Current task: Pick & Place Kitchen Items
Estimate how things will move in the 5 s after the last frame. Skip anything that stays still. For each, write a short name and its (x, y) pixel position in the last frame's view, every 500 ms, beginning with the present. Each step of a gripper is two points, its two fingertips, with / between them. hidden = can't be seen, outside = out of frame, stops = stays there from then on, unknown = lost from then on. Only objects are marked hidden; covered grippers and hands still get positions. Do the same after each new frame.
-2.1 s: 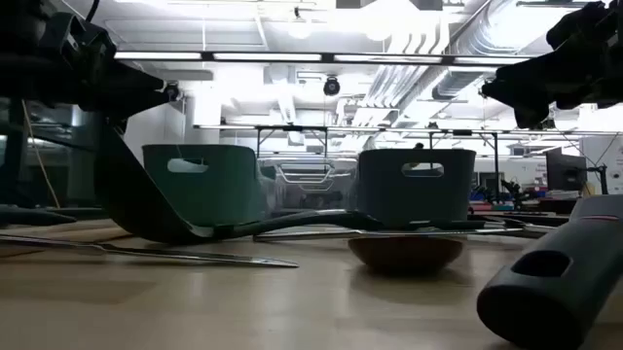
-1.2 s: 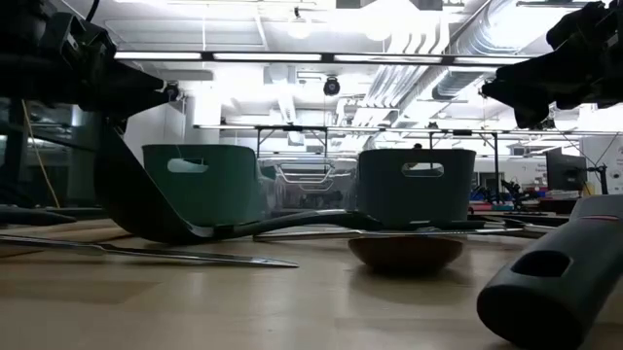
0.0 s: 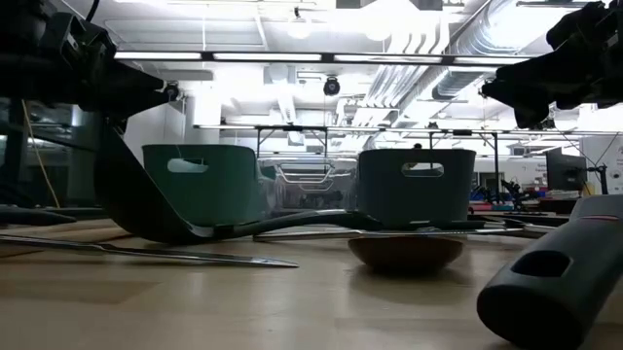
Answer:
robot's right gripper: (495, 82)/(483, 95) (495, 82)/(483, 95) (495, 82)/(483, 95) (495, 82)/(483, 95) (495, 82)/(483, 95) (499, 79)/(485, 95) (493, 50)/(484, 78) (510, 2)/(492, 27) (571, 72)/(545, 82) (555, 105)/(524, 112) (558, 165)/(522, 166)

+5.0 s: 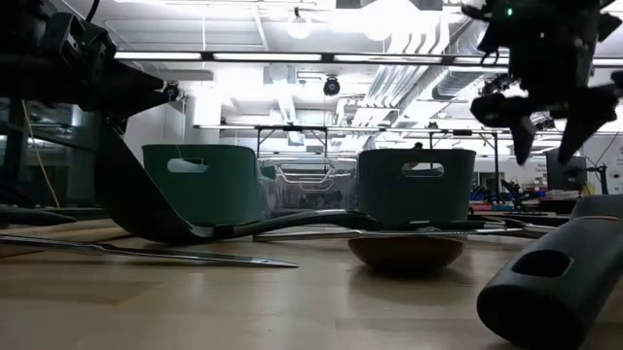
silver table knife: (526, 227) (526, 227) (526, 227) (526, 227) (528, 227) (529, 227) (510, 185) (469, 105) (437, 77) (422, 85) hidden
robot's right gripper: (558, 165)/(522, 166) (552, 208)/(516, 205) (550, 228)/(513, 225) (553, 243)/(515, 238) (546, 243)/(525, 240) (536, 241)/(530, 240) (511, 198)/(506, 198) (475, 124)/(471, 125) (421, 62)/(420, 64) (409, 121)/(410, 123) (403, 167)/(406, 169)

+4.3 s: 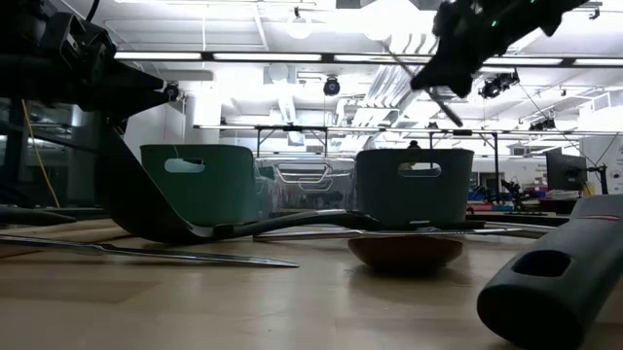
robot's right gripper: (411, 87)/(411, 89) (404, 155)/(406, 157) (407, 178)/(410, 179) (407, 179)/(411, 181) (405, 178)/(409, 180) (400, 172)/(403, 175) (394, 167)/(407, 177) (393, 138)/(404, 149) (395, 106)/(400, 119) (429, 82)/(427, 97) (497, 82)/(479, 97)

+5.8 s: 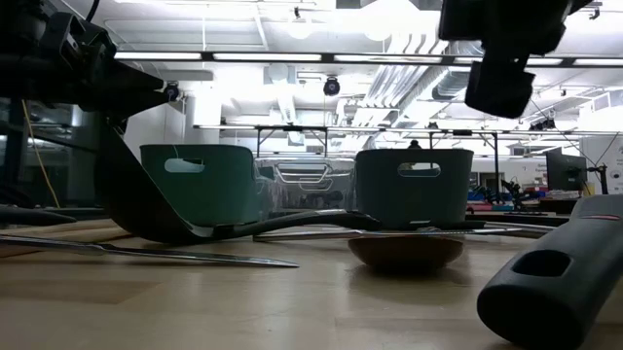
serrated silver knife: (387, 233) (387, 233) (387, 233) (387, 233) (387, 233) (387, 233) (387, 233) (387, 233) (387, 233) (385, 233) (389, 212)
robot's right gripper: (482, 68)/(474, 101) outside/(443, 32) (435, 11)/(422, 41) (401, 83)/(397, 100) (375, 115)/(375, 138) (348, 180)/(357, 188) (323, 198)/(341, 202) (329, 240)/(350, 236) (348, 254)/(359, 251) (365, 257)/(367, 256) (376, 246)/(378, 245)

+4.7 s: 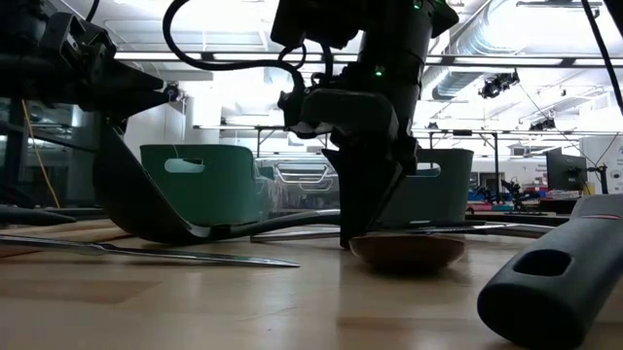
serrated silver knife: (384, 232) (392, 199) (402, 142) (407, 65) (404, 74) (398, 108) (394, 127) hidden hidden hidden hidden
brown wooden spoon: (408, 253) (424, 254) (437, 255) stops
robot's right gripper: (367, 258)/(369, 257) (386, 238)/(387, 238) (381, 142)/(382, 145) (403, 52)/(402, 55) (413, 82)/(409, 83) (400, 112)/(397, 111) (396, 147)/(394, 146) (402, 159)/(399, 158) (411, 175)/(407, 175) (405, 187)/(400, 187) (404, 188)/(399, 187)

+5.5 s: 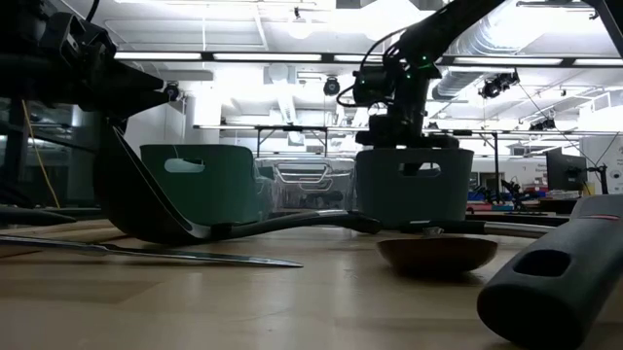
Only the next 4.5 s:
robot's left gripper: (167, 103)/(162, 92) (167, 103)/(162, 92) (167, 103)/(162, 92) (167, 103)/(162, 92) (167, 103)/(162, 92) (167, 103)/(162, 92) (167, 103)/(162, 92) (168, 100)/(163, 89) (170, 82)/(165, 69) (182, 83)/(178, 72)
robot's right gripper: (404, 187)/(393, 186) (391, 160)/(389, 161) (365, 112)/(364, 116) (402, 89)/(399, 94) (444, 56)/(436, 65) (448, 56)/(443, 65) (448, 61)/(443, 70) stops

